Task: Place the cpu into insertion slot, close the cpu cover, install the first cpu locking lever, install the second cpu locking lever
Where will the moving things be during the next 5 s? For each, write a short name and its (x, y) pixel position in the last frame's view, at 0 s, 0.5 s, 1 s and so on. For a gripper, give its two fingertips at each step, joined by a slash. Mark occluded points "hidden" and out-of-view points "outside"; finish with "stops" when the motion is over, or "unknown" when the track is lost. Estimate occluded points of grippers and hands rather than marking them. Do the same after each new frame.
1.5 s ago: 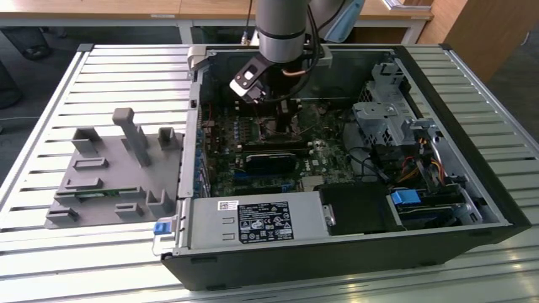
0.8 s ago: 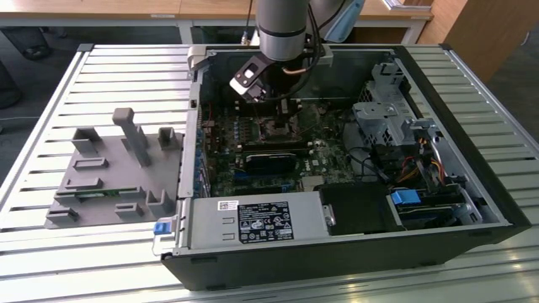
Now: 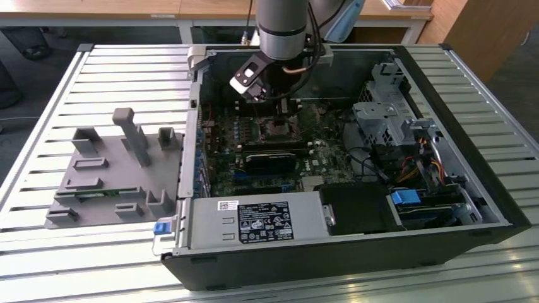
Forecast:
gripper: (282, 137)/(282, 136) (283, 136)/(282, 136) (283, 135)/(283, 135) (283, 135)/(283, 134) (283, 134)/(283, 133) (283, 132)/(283, 132) (283, 129)/(283, 129) (283, 126)/(283, 126) (283, 122)/(283, 121) (284, 124)/(284, 124) (286, 127)/(285, 126)

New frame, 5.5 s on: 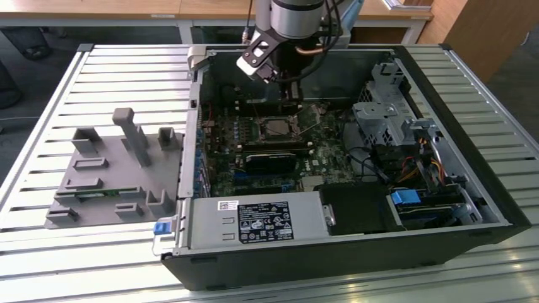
gripper: (289, 124)/(289, 124) (291, 124)/(291, 124) (297, 123)/(297, 123) (300, 123)/(300, 123) (304, 123)/(304, 123) (308, 122)/(308, 122) (311, 121)/(311, 121) (314, 120)/(314, 120) (317, 120)/(317, 119) (321, 119)/(321, 119) (324, 119)/(323, 119)

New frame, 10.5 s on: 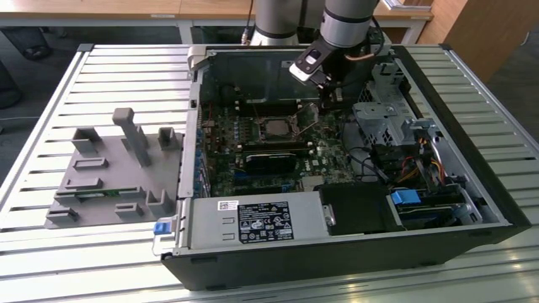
metal CPU socket cover: (307, 118) (304, 117) (302, 116) (300, 116) (298, 115) (294, 116) (289, 119) (284, 122) (279, 125) stops
gripper: (326, 122)/(326, 122) (322, 123)/(322, 122) (319, 123)/(319, 123) (316, 124)/(316, 124) (312, 124)/(312, 124) (308, 125)/(308, 125) (305, 125)/(305, 125) (302, 126)/(302, 125) (299, 126)/(299, 126) (295, 127)/(295, 127) (291, 128)/(291, 128)

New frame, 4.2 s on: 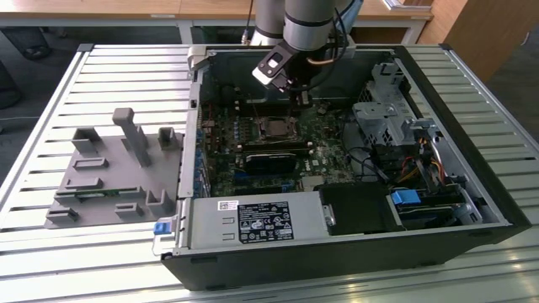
gripper: (297, 127)/(297, 127) (293, 128)/(293, 128) (290, 129)/(290, 129) (288, 131)/(288, 131) (282, 133)/(282, 132) (278, 134)/(278, 133) (274, 135)/(274, 134) (273, 136)/(273, 135) stops

